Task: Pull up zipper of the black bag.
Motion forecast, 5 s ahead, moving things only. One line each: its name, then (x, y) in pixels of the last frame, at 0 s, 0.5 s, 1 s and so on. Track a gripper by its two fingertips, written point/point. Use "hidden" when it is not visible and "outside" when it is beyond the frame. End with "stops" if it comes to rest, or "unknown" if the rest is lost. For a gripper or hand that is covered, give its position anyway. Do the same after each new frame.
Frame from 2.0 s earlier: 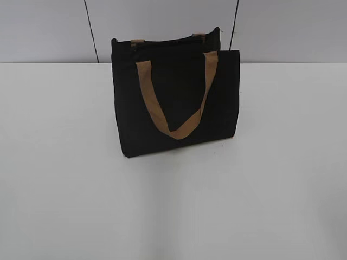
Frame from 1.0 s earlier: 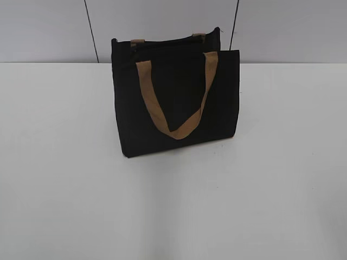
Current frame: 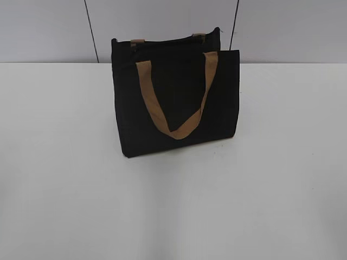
metal zipper pull with ring: hidden hidden hidden hidden hidden hidden hidden hidden hidden (104, 65) (98, 42)
robot's left gripper: outside outside outside/(11, 47) (52, 89)/(71, 92) (97, 109)/(111, 114) (113, 106)/(126, 111) (119, 106)/(132, 111) (126, 107)/(129, 108) (125, 107)/(126, 108) (114, 87)/(115, 87) (91, 66)/(92, 67)

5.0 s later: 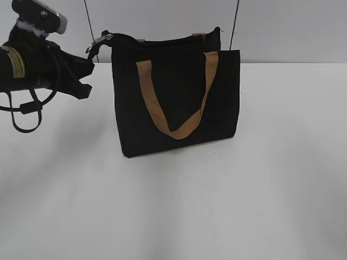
metal zipper pull with ring: (98, 42) (99, 36) (124, 61) (128, 65) (127, 65) (126, 61) (123, 58) (121, 57) stops
robot's left gripper: (91, 66)/(92, 67) (77, 43)/(78, 43) (91, 44)/(92, 44) (92, 43)/(92, 43) (91, 42)/(92, 42) (90, 41)/(91, 41) (87, 34)/(87, 34) stops
robot's right gripper: outside (329, 111)/outside (308, 101)/(325, 92) (257, 76)/(272, 65) (167, 82)/(181, 70) (133, 83)/(146, 69) (123, 73)/(137, 59) (118, 74)/(132, 61) (116, 82)/(128, 72) (118, 75)/(129, 67) (124, 70)/(125, 69)

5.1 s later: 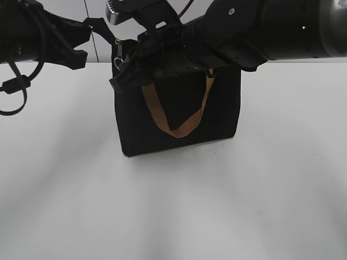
metal zipper pull with ring: (119, 55) (121, 50) (132, 45) (142, 44) (148, 41) (155, 37) (179, 35) (199, 33) (201, 32) (202, 38) (203, 45)
robot's left gripper: (87, 32)/(88, 32) (85, 36)/(86, 37) (84, 39)/(84, 39) (82, 43)/(82, 43) (75, 36)/(75, 37) (53, 34)/(54, 34) (49, 36)/(50, 36) (49, 37)/(50, 37) (49, 37)/(50, 37) (49, 29)/(55, 31) (39, 31)/(62, 33)
robot's right gripper: (124, 69)/(124, 69) (123, 65)/(123, 65) (144, 59)/(144, 59) (156, 55)/(156, 55) (164, 39)/(164, 39) (169, 40)/(169, 40) (193, 35)/(193, 35) (213, 31)/(213, 31) (213, 32)/(213, 32) (207, 35)/(215, 34) (207, 32)/(220, 28)

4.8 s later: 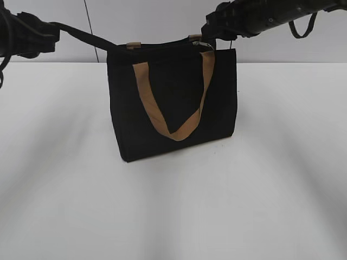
robot's left gripper: (43, 29)/(59, 33) (35, 42)/(65, 42) (24, 80)/(55, 79) outside/(34, 101) outside outside outside stops
robot's right gripper: (205, 36)/(217, 33) (210, 36)/(223, 32) (231, 50)/(245, 44) (308, 74)/(325, 73) outside outside outside stops

